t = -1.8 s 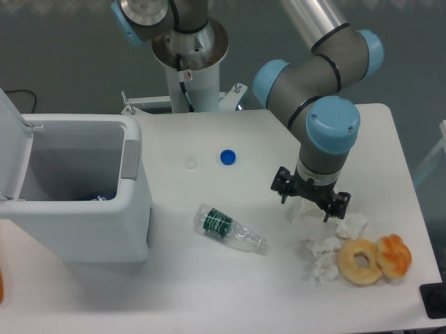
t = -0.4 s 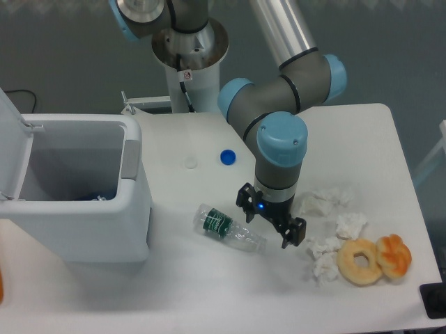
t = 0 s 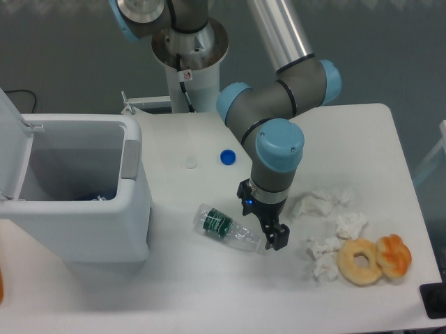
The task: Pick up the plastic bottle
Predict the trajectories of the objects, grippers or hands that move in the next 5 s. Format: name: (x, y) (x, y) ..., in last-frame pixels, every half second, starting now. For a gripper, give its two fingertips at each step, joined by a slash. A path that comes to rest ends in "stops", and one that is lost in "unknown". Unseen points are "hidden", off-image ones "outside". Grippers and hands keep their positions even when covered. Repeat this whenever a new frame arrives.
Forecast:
clear plastic bottle with green label: (229, 229) (229, 229) (229, 229) (229, 229) (229, 229) (226, 240) (224, 251) (224, 249) (224, 244) (223, 244) (220, 241)
gripper: (267, 244)/(248, 213) (255, 242)/(240, 209) (257, 251)/(244, 217) (258, 252)/(245, 222) (259, 255)/(247, 226) (260, 253)/(252, 233) (261, 251)/(254, 237) (268, 261)/(256, 238) (269, 262)/(255, 236) (267, 264)/(255, 240) (262, 254)/(261, 252)

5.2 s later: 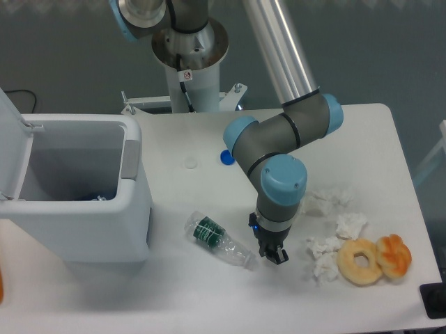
gripper: (264, 253)/(263, 253) (279, 267)/(269, 248) (271, 275)/(263, 246) (258, 283)/(253, 253) (250, 278)/(248, 248) (277, 291)/(263, 258) (298, 268)/(257, 254) (285, 239)/(246, 246) (278, 228)/(242, 244) (279, 231)/(244, 250) (272, 246)/(241, 269)

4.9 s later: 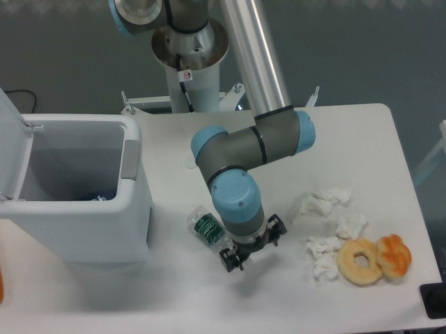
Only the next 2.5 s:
clear plastic bottle with green label: (219, 238) (219, 238) (219, 237) (226, 234) (257, 221) (277, 210)
gripper: (273, 245)/(242, 267) (260, 250)/(232, 271) (249, 260)/(243, 265) (251, 261)/(250, 262) (277, 256)/(275, 256) (291, 243)/(289, 243)

